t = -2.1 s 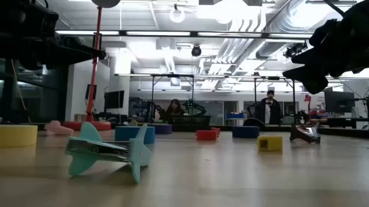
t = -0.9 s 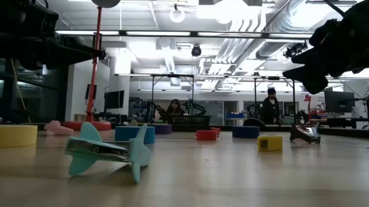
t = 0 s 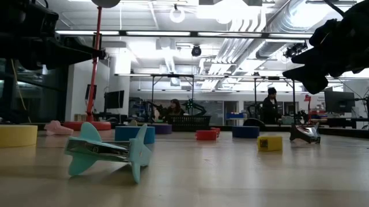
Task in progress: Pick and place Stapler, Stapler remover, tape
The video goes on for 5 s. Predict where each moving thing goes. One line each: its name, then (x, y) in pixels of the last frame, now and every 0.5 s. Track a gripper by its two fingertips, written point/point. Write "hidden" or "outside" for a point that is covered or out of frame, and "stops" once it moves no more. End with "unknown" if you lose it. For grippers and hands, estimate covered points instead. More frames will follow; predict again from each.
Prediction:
dark blue tape roll: (246, 132) (246, 132) (246, 132) (246, 132) (246, 132) (246, 132) (246, 132) (246, 132) (246, 132) (247, 132) (253, 131)
robot's right gripper: (291, 63)/(283, 76) (291, 63)/(283, 76) (291, 63)/(283, 76) (291, 63)/(284, 77) (292, 64)/(285, 78) (281, 66)/(276, 76) (270, 81)/(262, 84) (269, 113)/(258, 112) (260, 132)/(250, 130) (260, 136)/(252, 134) (260, 136)/(258, 135)

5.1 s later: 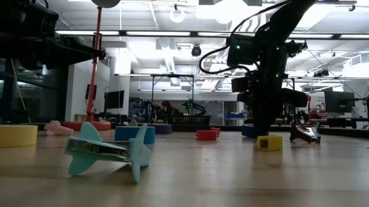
dark blue tape roll: (255, 131) (273, 103) (335, 67) hidden hidden hidden hidden hidden hidden hidden hidden
robot's right gripper: (260, 136)/(259, 135) (275, 105)/(273, 106) (355, 63)/(350, 64) outside outside outside outside outside outside outside outside

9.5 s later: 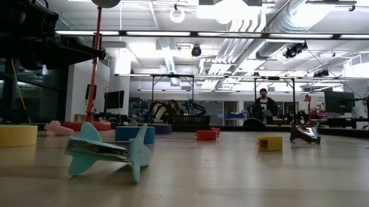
robot's right gripper: outside outside outside outside outside outside outside outside (362, 61)/(366, 66) (319, 89)/(333, 90) (302, 110)/(314, 110)

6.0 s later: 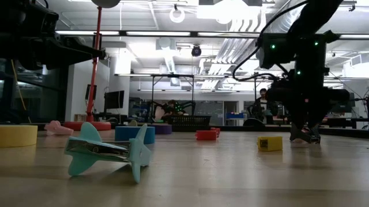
small red stapler: hidden hidden hidden (282, 127) (249, 114) (211, 100) (196, 103) (194, 109) hidden hidden hidden
robot's right gripper: (300, 134)/(313, 132) (298, 139)/(311, 138) (302, 139)/(308, 139) (297, 137)/(301, 136) (244, 102)/(246, 102) (208, 98)/(210, 99) (196, 106)/(198, 106) (193, 111)/(197, 113) (200, 100)/(205, 102) (221, 101)/(214, 102) (222, 124)/(212, 122)

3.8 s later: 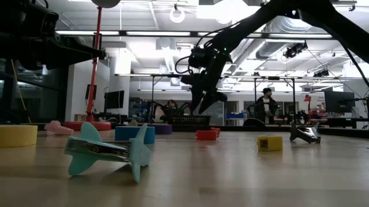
small red stapler: (214, 131) (214, 131) (214, 131) (214, 131) (214, 131) (214, 131) (220, 131) (207, 108) (200, 106) (196, 105) (196, 106)
robot's right gripper: (194, 109)/(200, 112) (217, 97)/(214, 99) (223, 116)/(213, 115) (222, 126)/(211, 124) (219, 129)/(208, 127) (222, 133)/(212, 132) (225, 133)/(222, 133) (210, 110)/(210, 110) (200, 101)/(201, 102) (198, 108)/(199, 109) (198, 108)/(200, 109)

